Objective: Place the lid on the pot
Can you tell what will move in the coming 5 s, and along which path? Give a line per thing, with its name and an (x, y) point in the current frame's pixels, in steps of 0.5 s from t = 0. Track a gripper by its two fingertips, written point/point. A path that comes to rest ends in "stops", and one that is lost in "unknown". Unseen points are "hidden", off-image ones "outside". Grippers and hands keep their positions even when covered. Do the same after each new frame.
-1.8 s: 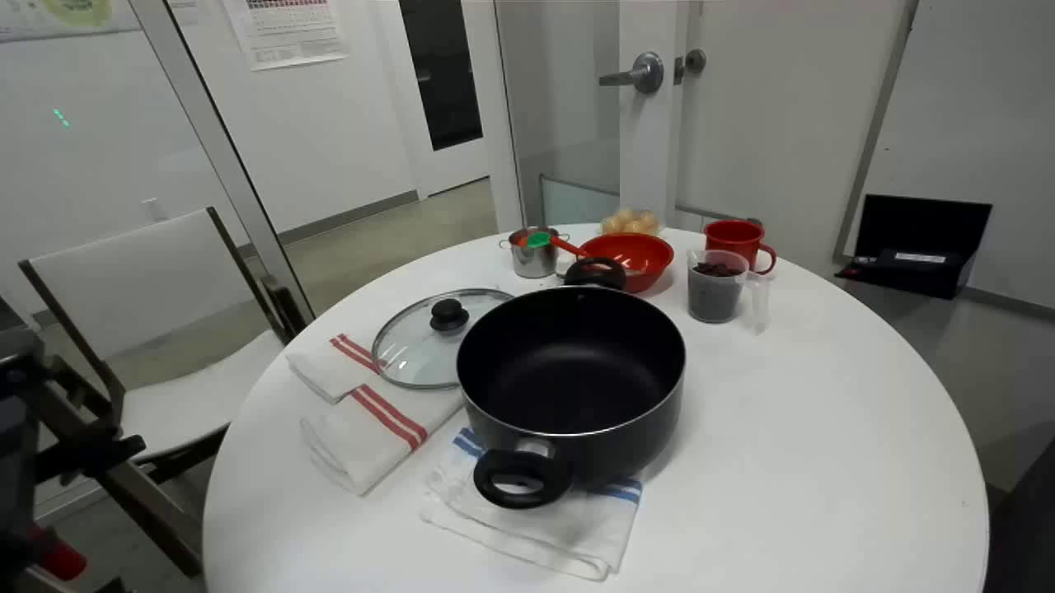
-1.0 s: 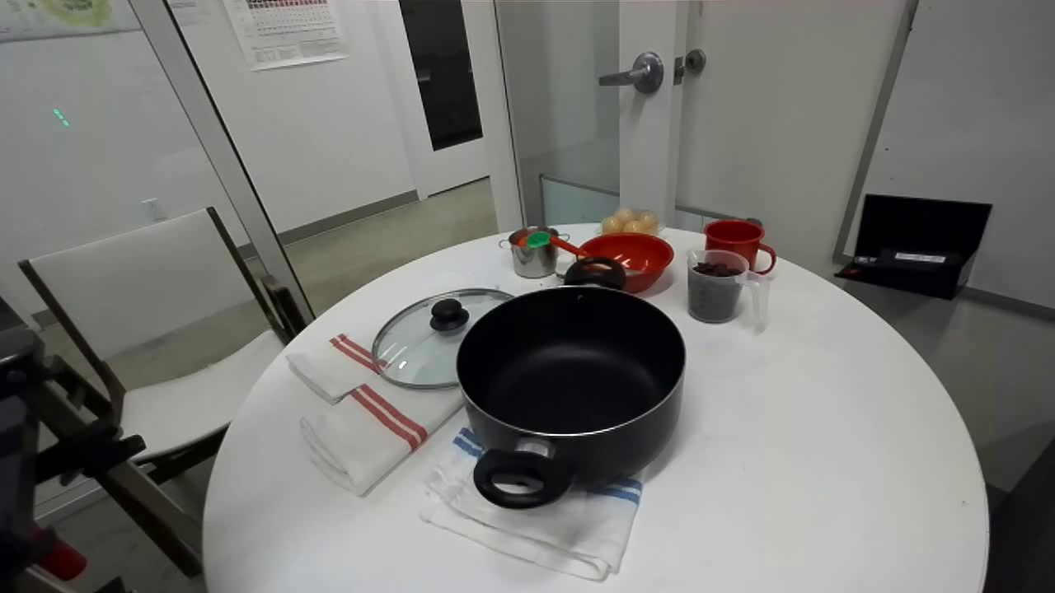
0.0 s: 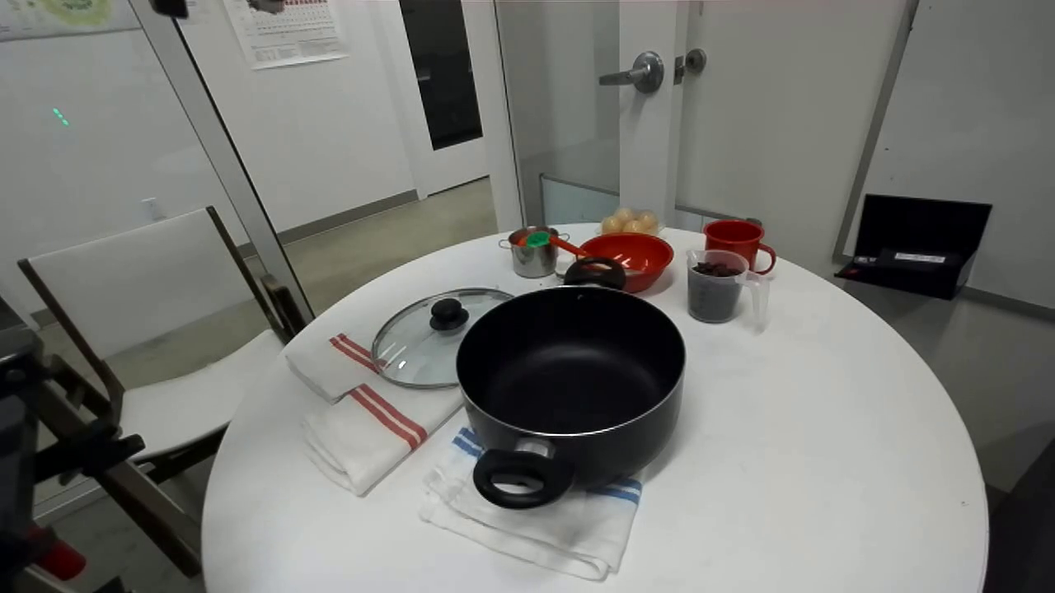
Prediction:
glass lid with black knob: (448, 336) (448, 336) (448, 336) (448, 336) (448, 336) (448, 336) (448, 336) (449, 334) (454, 298) (460, 262) (482, 236)
gripper: (271, 9)/(183, 17) (398, 124)/(320, 129) (448, 201)/(382, 205) (459, 251)/(398, 255) (464, 283)/(406, 286) (470, 302)/(414, 305) (472, 310)/(420, 312) (464, 312)/(434, 314) (467, 299)/(437, 301) (466, 243)/(436, 246) (492, 202)/(459, 206)

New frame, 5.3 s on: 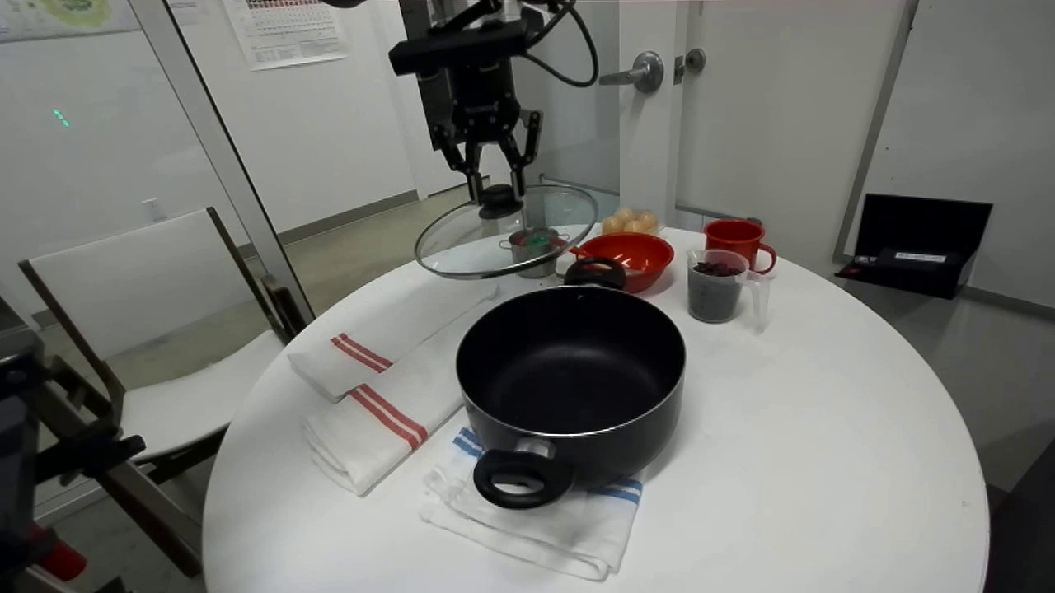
glass lid with black knob: (506, 231) (540, 255) (554, 282) (557, 299) (560, 317) (562, 333) (561, 343) (566, 346) (570, 348) stops
gripper: (519, 202)/(486, 205) (555, 225)/(519, 223) (569, 252)/(533, 245) (573, 275)/(538, 264) (583, 287)/(548, 274) (577, 302)/(543, 287) (573, 314)/(540, 298) (580, 316)/(547, 301) (584, 319)/(551, 303) stops

